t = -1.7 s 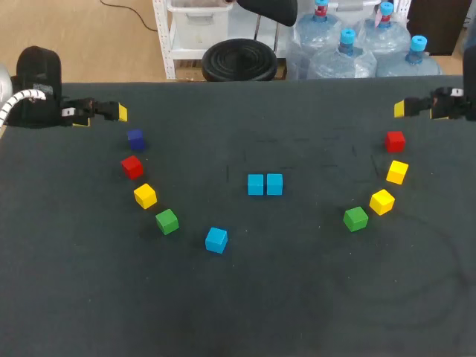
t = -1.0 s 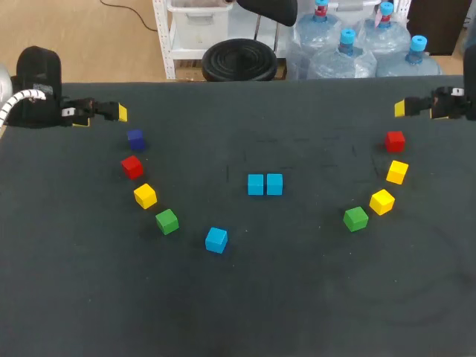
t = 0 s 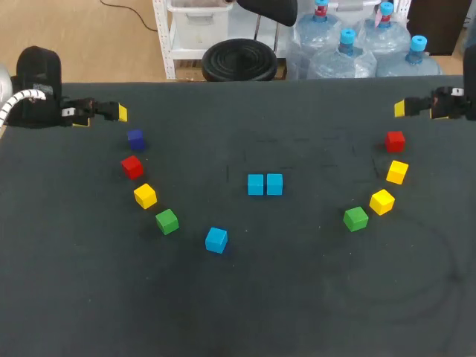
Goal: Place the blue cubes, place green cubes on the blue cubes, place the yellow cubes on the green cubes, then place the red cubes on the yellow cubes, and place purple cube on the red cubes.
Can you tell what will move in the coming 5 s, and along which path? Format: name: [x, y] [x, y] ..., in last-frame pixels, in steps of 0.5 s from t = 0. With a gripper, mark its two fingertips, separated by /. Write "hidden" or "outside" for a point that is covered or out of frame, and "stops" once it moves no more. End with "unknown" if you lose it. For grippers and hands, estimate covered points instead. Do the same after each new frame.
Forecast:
robot's left gripper: [88, 121]/[123, 117] [87, 115]/[122, 115] [108, 133]/[143, 152] [129, 163]/[169, 175] [161, 179]/[204, 186] [181, 194]/[222, 210] [180, 220]/[218, 238] [193, 224]/[232, 240] [195, 224]/[234, 239] stops

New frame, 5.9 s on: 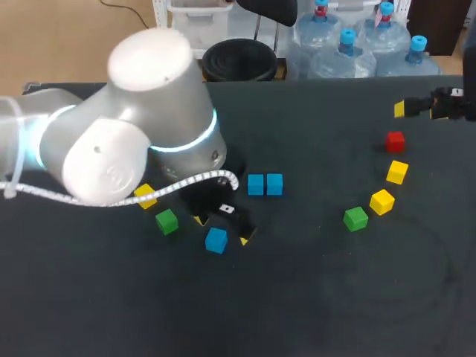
light blue cube: [216, 240] [216, 240] [216, 240] [216, 240] [213, 239] [226, 232] [225, 216] [226, 205] [228, 197] [235, 189] [234, 185]
robot's left gripper: [204, 222]/[242, 240] [197, 217]/[239, 234] [190, 230]/[232, 245] [192, 230]/[227, 242] [205, 235]/[219, 240] [218, 225]/[229, 234] [219, 207]/[226, 218] [225, 199]/[228, 212] [231, 187]/[231, 200] [236, 178]/[236, 190] [233, 178]/[232, 189]

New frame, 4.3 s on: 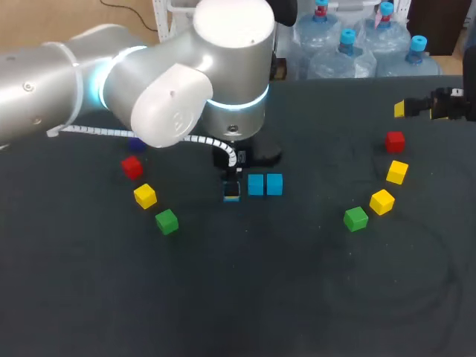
light blue cube: [231, 191] [237, 186] [232, 185] [234, 182] stops
robot's left gripper: [231, 182]/[231, 195] [235, 177]/[235, 188] [232, 176]/[231, 187] [235, 174]/[235, 184] [234, 173]/[234, 184] [234, 174]/[234, 184] [236, 176]/[235, 187] [235, 176]/[234, 187] [234, 166]/[234, 195] stops

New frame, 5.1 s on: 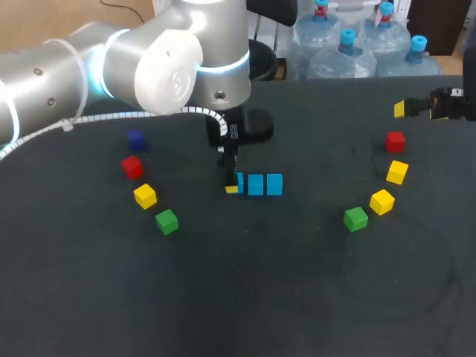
robot's left gripper: [232, 168]/[232, 190] [231, 175]/[231, 185] [232, 176]/[232, 186] [233, 176]/[233, 186] [233, 176]/[232, 186] [232, 176]/[231, 186] [233, 176]/[232, 186] [234, 165]/[232, 194] [231, 155]/[232, 185] [225, 155]/[236, 189] [186, 175]/[208, 211]

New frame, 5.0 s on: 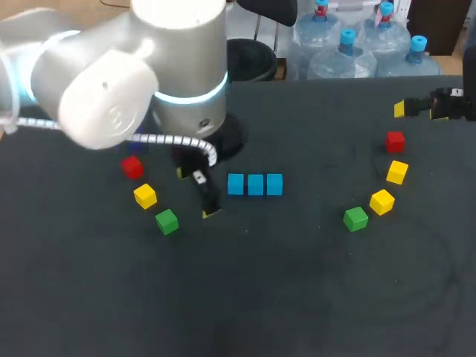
green cube: [167, 222] [167, 222] [167, 222] [169, 223] [172, 224] [186, 217] [210, 198] [227, 181] [240, 173] stops
robot's left gripper: [186, 175]/[208, 211] [160, 190]/[188, 222] [153, 206]/[179, 236] [160, 216]/[176, 235] [163, 221]/[172, 231] [179, 212]/[185, 224] [205, 187]/[207, 200] [227, 170]/[227, 183] [239, 163]/[238, 176] stops

